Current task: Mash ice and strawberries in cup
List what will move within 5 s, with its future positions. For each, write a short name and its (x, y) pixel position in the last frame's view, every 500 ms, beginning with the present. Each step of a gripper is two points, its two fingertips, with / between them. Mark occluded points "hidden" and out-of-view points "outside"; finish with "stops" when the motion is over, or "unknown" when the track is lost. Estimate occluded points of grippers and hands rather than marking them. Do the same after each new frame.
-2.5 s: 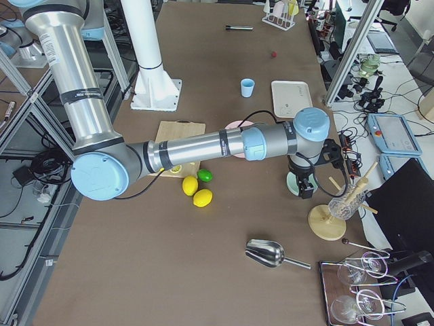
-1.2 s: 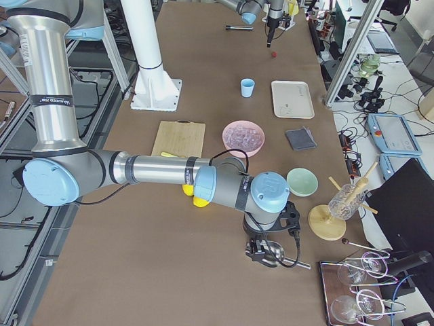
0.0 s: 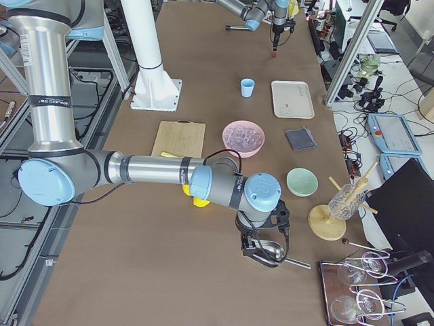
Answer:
red strawberry: (274, 54) (274, 54) (274, 54) (275, 54) (276, 54) (277, 54) (275, 61) (263, 70) (251, 79) hidden hidden
robot's left gripper: (275, 42)/(273, 50) (275, 43)/(274, 51) (274, 45)/(273, 54) (272, 51)/(271, 57) (272, 53)/(271, 56) (276, 52)/(275, 55) (274, 59)/(274, 61) (258, 71)/(259, 73) (248, 77)/(249, 79) (247, 78)/(248, 80) (247, 66)/(249, 71)

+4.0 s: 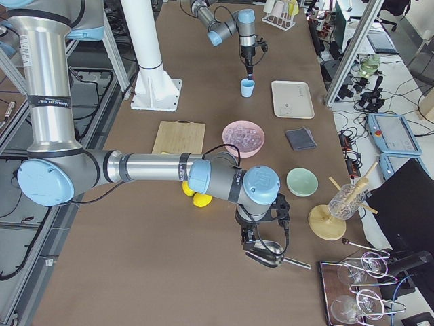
steel muddler with black tip: (239, 28) (239, 28) (239, 28) (239, 28) (239, 28) (239, 28) (239, 28) (239, 28) (241, 28) (242, 28) (256, 28)
robot's left gripper: (248, 77)/(249, 79) (247, 78)/(248, 80) (247, 65)/(249, 71) (259, 38)/(259, 44) (263, 17)/(262, 23) (254, 15)/(254, 21) (246, 20)/(246, 26) (244, 23)/(244, 29) (244, 26)/(244, 30) (245, 27)/(244, 29) (261, 28)/(261, 30)
robot's right gripper: (241, 215)/(244, 241) (241, 215)/(244, 242) (242, 214)/(245, 241) (241, 212)/(245, 239) (241, 211)/(245, 238) (241, 211)/(245, 238) (241, 211)/(245, 238) (239, 210)/(243, 237) (237, 210)/(242, 236) (238, 209)/(242, 236) (238, 205)/(243, 231)

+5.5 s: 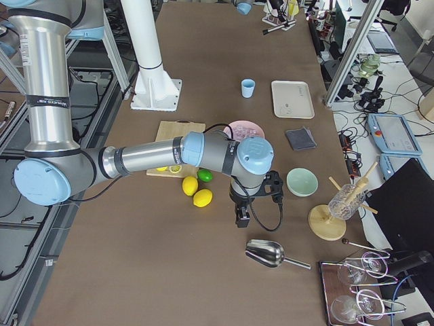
steel muddler with black tip: (279, 27) (284, 41) (277, 49) (271, 58) (268, 60) (266, 62) (262, 63) (259, 65) (255, 66) (254, 68) (252, 69)
robot's left gripper: (288, 25)/(287, 27) (292, 37)/(292, 39) (287, 45)/(287, 48) (279, 52)/(278, 55) (275, 57)/(274, 59) (271, 55)/(270, 57) (264, 55)/(264, 58) (260, 57)/(259, 60) (260, 58)/(259, 61) (258, 60)/(257, 63) (258, 61)/(257, 64)
robot's right gripper: (235, 197)/(238, 222) (234, 200)/(235, 226) (240, 202)/(239, 227) (244, 211)/(243, 237) (245, 212)/(244, 237) (247, 210)/(246, 236) stops

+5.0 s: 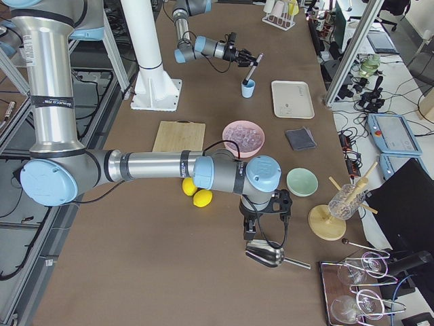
steel muddler with black tip: (252, 69) (253, 67) (253, 64) (253, 65) (252, 68) (252, 70) (260, 60) (271, 47) (275, 29) (265, 23) (250, 22)
robot's left gripper: (258, 61)/(257, 64) (256, 64)/(255, 67) (259, 54)/(258, 57) (260, 53)/(259, 56) (259, 59)/(258, 62) (257, 63)/(256, 66) (263, 53)/(263, 56) (278, 40)/(277, 41) (286, 23)/(286, 24) (267, 19)/(267, 20) (247, 21)/(247, 23)
robot's right gripper: (247, 208)/(247, 234) (247, 208)/(246, 233) (246, 208)/(246, 233) (247, 207)/(247, 232) (247, 207)/(247, 232) (246, 208)/(245, 233) (246, 207)/(246, 232) (247, 205)/(246, 230) (243, 206)/(242, 231) (239, 207)/(238, 232) (237, 204)/(235, 229)

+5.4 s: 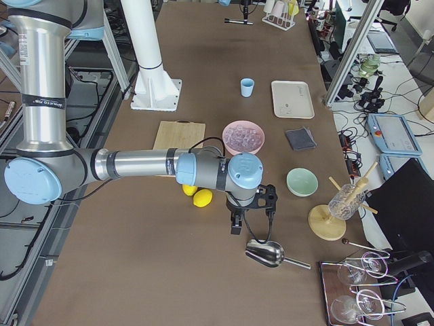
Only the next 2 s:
robot's left gripper: (242, 22)/(242, 24) (242, 22)/(242, 24) (251, 13)/(251, 18) outside outside

